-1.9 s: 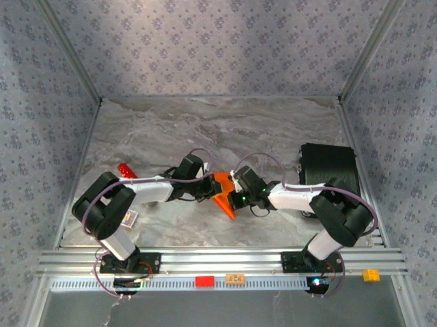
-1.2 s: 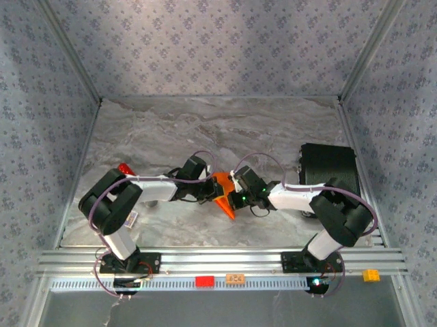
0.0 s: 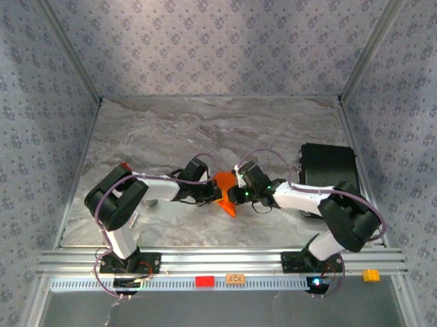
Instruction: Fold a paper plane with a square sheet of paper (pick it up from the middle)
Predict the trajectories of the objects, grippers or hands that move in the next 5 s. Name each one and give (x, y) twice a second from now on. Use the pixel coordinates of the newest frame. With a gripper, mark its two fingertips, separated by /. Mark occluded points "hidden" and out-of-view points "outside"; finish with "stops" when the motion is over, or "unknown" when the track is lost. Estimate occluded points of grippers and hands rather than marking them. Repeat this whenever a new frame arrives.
robot's right gripper: (229, 195)/(233, 194) (226, 199)/(227, 199) (221, 207)/(222, 207) (225, 211)/(226, 211) (227, 213)/(228, 213) (232, 217)/(234, 217) (238, 222)/(239, 222) (228, 208)/(229, 208) stops

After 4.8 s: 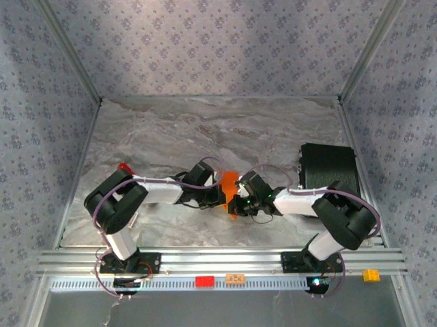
robot's left gripper: (226, 203)/(226, 203) (224, 201)/(224, 201) (217, 192)/(217, 192) (212, 186)/(213, 185) (222, 192)/(223, 192) (221, 198)/(221, 198) (214, 192)/(214, 192) (209, 187)/(209, 187) (220, 189)/(220, 189) (218, 193)/(218, 193) (218, 193)/(218, 193)
robot's right gripper: (229, 210)/(229, 210) (229, 209)/(230, 209) (230, 208)/(230, 208) (230, 208)/(230, 208) (230, 208)/(230, 208) (230, 208)/(230, 208) (230, 208)/(230, 208) (230, 208)/(230, 208) (230, 207)/(230, 208) (223, 199)/(223, 199) (224, 204)/(225, 204)

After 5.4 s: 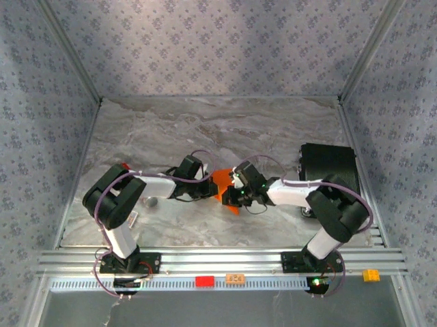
robot's left gripper: (218, 193)/(218, 193) (218, 193)/(218, 193) (218, 193)/(218, 193) (218, 193)/(218, 193) (218, 194)/(218, 194) (216, 192)/(218, 191) (207, 189)/(212, 187) (204, 190)/(210, 187) stops
robot's right gripper: (222, 202)/(223, 202) (227, 209)/(228, 209) (239, 211)/(241, 212) (231, 206)/(233, 207) (239, 213)/(241, 214) (243, 199)/(253, 201) (240, 195)/(251, 196) (234, 198)/(241, 198) (233, 196)/(239, 197) (234, 194)/(238, 195) (235, 194)/(236, 195)

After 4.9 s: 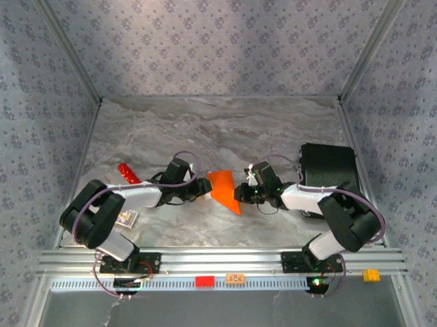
robot's left gripper: (205, 193)/(212, 189) (207, 189)/(216, 183) (210, 190)/(219, 184) (216, 185)/(219, 183) (217, 184)/(219, 182) (217, 184)/(219, 183) (217, 184)/(219, 183) (218, 183)/(219, 182) (217, 183)/(220, 181) (217, 184)/(217, 183) (217, 183)/(217, 183)
robot's right gripper: (234, 195)/(236, 195) (236, 193)/(236, 193) (236, 193)/(237, 193) (237, 192)/(239, 193) (234, 196)/(244, 194) (228, 210)/(235, 203) (229, 206)/(235, 200) (230, 205)/(233, 202) stops

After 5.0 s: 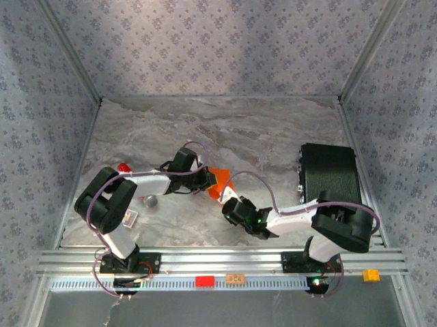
robot's left gripper: (217, 183)/(217, 183) (217, 183)/(217, 183) (216, 183)/(218, 182) (216, 183)/(218, 182) (215, 183)/(219, 181) (203, 176)/(212, 170) (203, 178)/(210, 173) (210, 180)/(212, 178) (217, 182)/(218, 181) (215, 189)/(215, 189) (213, 191)/(213, 191)

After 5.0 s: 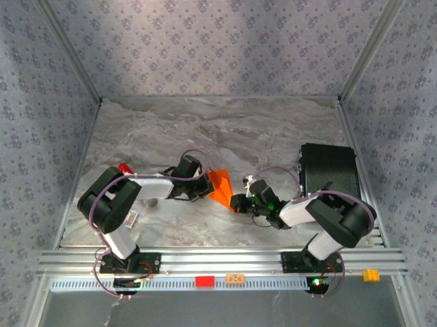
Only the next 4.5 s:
robot's left gripper: (213, 191)/(213, 191) (212, 191)/(212, 191) (217, 182)/(217, 182) (222, 182)/(222, 181) stops

